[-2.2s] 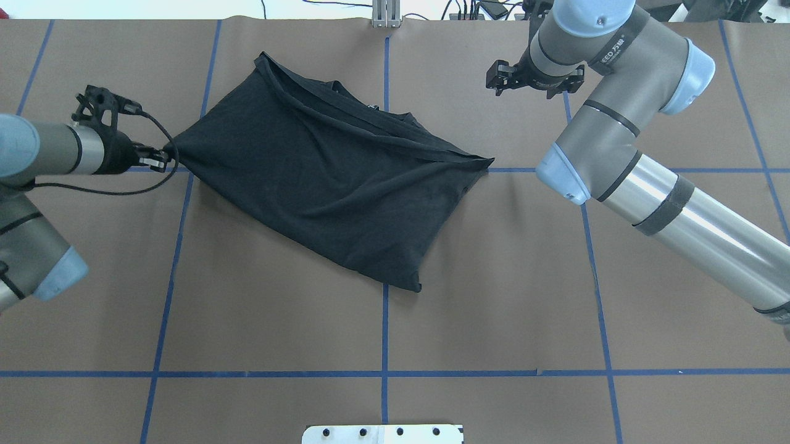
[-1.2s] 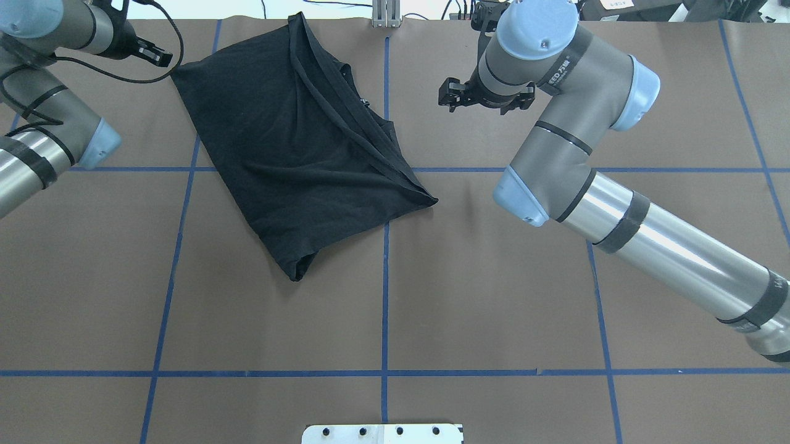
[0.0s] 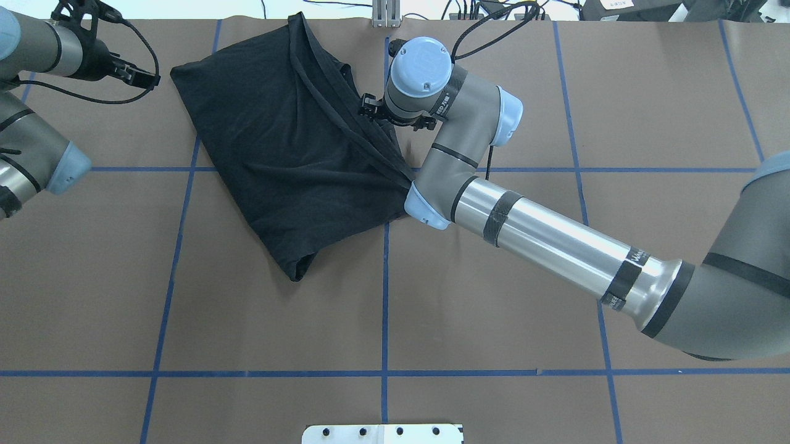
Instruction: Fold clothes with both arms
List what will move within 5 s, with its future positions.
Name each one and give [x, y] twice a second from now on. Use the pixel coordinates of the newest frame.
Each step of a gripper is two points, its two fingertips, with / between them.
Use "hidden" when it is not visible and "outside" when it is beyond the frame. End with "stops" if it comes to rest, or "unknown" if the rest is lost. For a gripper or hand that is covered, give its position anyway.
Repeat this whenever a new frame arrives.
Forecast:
black shirt: [296, 146] [296, 146] [296, 146] [296, 146] [298, 147] [311, 163] [332, 189] [339, 198] stops
robot's right gripper: [374, 118]/[414, 126] [372, 130]/[408, 137] [373, 137]/[402, 142] [380, 138]/[389, 139] [373, 143]/[375, 144] [392, 181]/[394, 181] [416, 222]/[418, 222] [416, 221]/[432, 223] [390, 206]/[436, 209] [387, 238]/[433, 230] [392, 264]/[433, 242]

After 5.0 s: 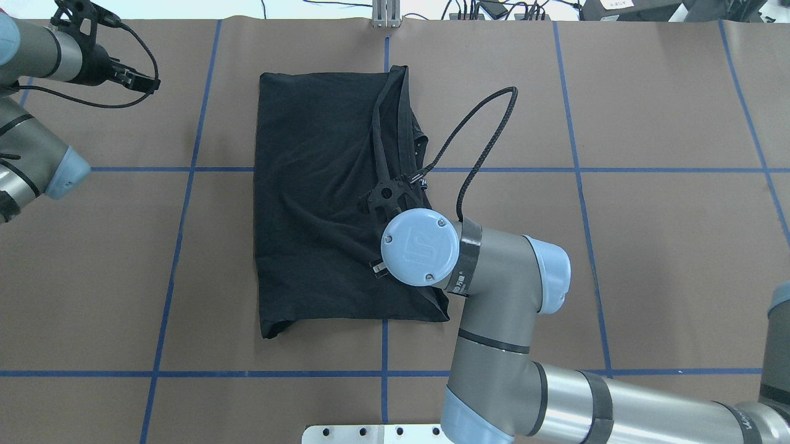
black shirt: [343, 200] [343, 200] [343, 200] [343, 200] [343, 200] [348, 203] [362, 213] [366, 215] stops
robot's right gripper: [391, 261]/[432, 240] [403, 298]/[443, 271] [416, 298]/[444, 277] [426, 290]/[438, 281] [429, 286]/[429, 286] [438, 282]/[438, 282] [475, 308]/[475, 308] [465, 315]/[471, 313] [420, 259]/[459, 247] [413, 236]/[457, 218] [428, 243]/[469, 224]

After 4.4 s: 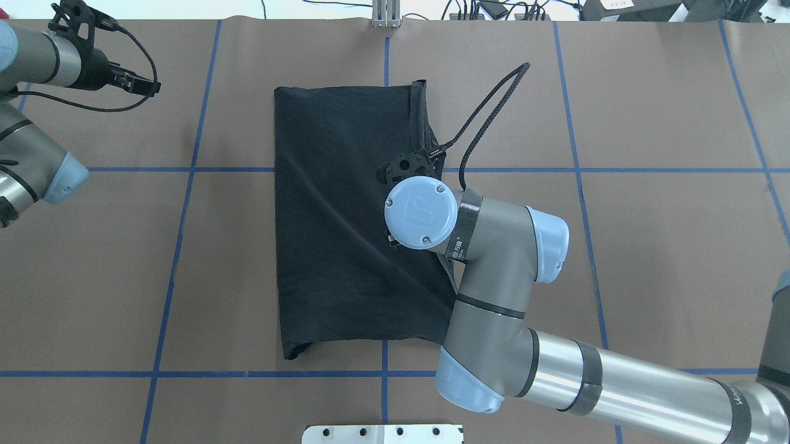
robot's right gripper: [409, 236]/[453, 218] [426, 242]/[468, 223] [431, 244]/[472, 225] [456, 235]/[496, 216] [498, 233]/[540, 212] [439, 197]/[481, 178] [413, 173]/[453, 156] [403, 162]/[441, 146] [410, 159]/[448, 142] [426, 154]/[463, 136] [457, 147]/[494, 127]

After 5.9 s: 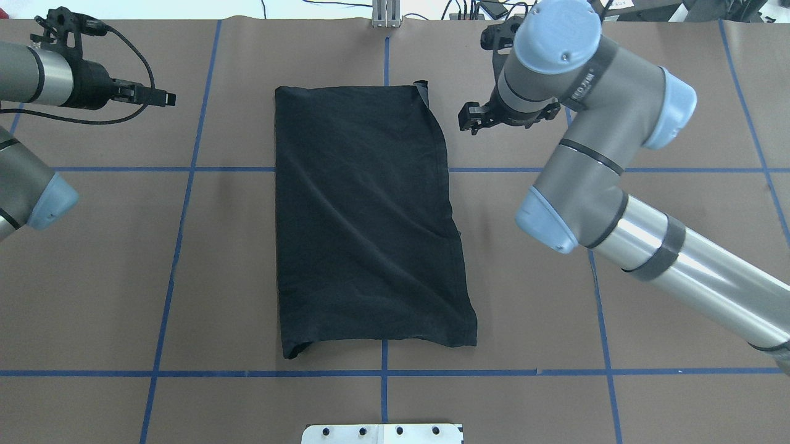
robot's left gripper: [139, 94]/[176, 102] [186, 154]/[225, 155] [242, 249]/[287, 247] [263, 315]/[308, 312] [269, 328]/[308, 324] [274, 342]/[309, 338] [278, 352]/[310, 349] [292, 352]/[300, 351] stops
robot's right gripper: [475, 132]/[524, 126] [502, 175]/[552, 176] [501, 202]/[550, 203] [502, 206]/[551, 208] [501, 206]/[551, 207] [502, 206]/[551, 207] [502, 205]/[552, 206] [501, 206]/[551, 207] [493, 211]/[542, 212] [453, 241]/[502, 248] [418, 283]/[463, 300]

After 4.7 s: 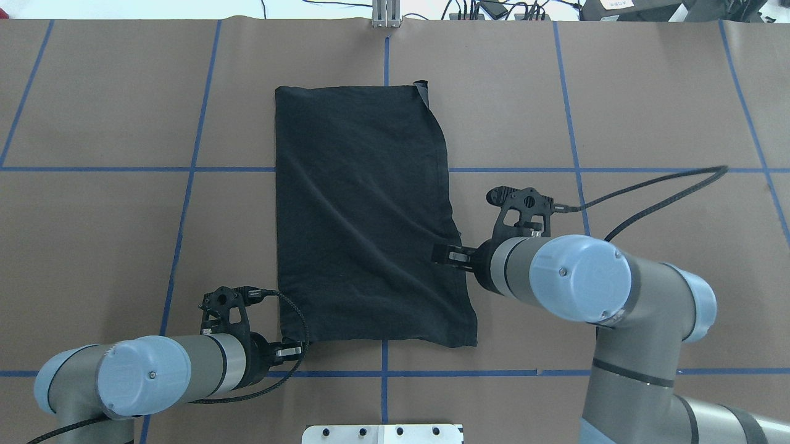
robot's right gripper: [441, 259]/[489, 270] [408, 293]/[452, 310] [405, 298]/[448, 315] [405, 307]/[449, 323] [406, 313]/[447, 328] [419, 316]/[429, 319] [424, 304]/[425, 304] [429, 289]/[429, 289] [424, 286]/[451, 293] [423, 291]/[469, 302] [421, 294]/[466, 306]

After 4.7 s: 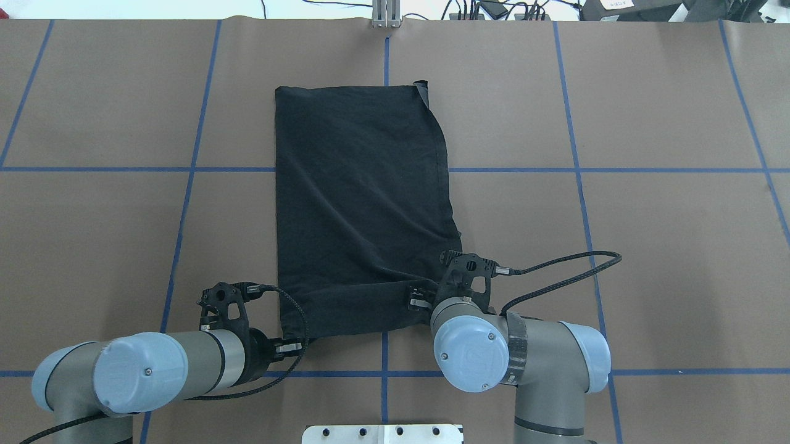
black shirt: [367, 211] [367, 211] [367, 211] [367, 211] [367, 211] [379, 238] [388, 249] [389, 231] [387, 211] [387, 202] [386, 199]
robot's left gripper: [296, 346]/[297, 345] [296, 346]/[297, 345] [296, 346]/[297, 345] [296, 346]/[297, 345] [297, 344]/[298, 344] [295, 349]/[296, 348] [294, 347]/[296, 346] [305, 275]/[306, 275] [310, 199]/[311, 199] [310, 159]/[311, 159] [309, 156]/[310, 156]
robot's right gripper: [422, 292]/[468, 303] [419, 295]/[462, 307] [414, 294]/[447, 304] [426, 294]/[430, 296] [423, 288]/[427, 289] [439, 316]/[444, 318] [448, 319]/[454, 321] [440, 264]/[446, 265] [435, 207]/[440, 209] [428, 161]/[432, 163] [419, 138]/[423, 140]

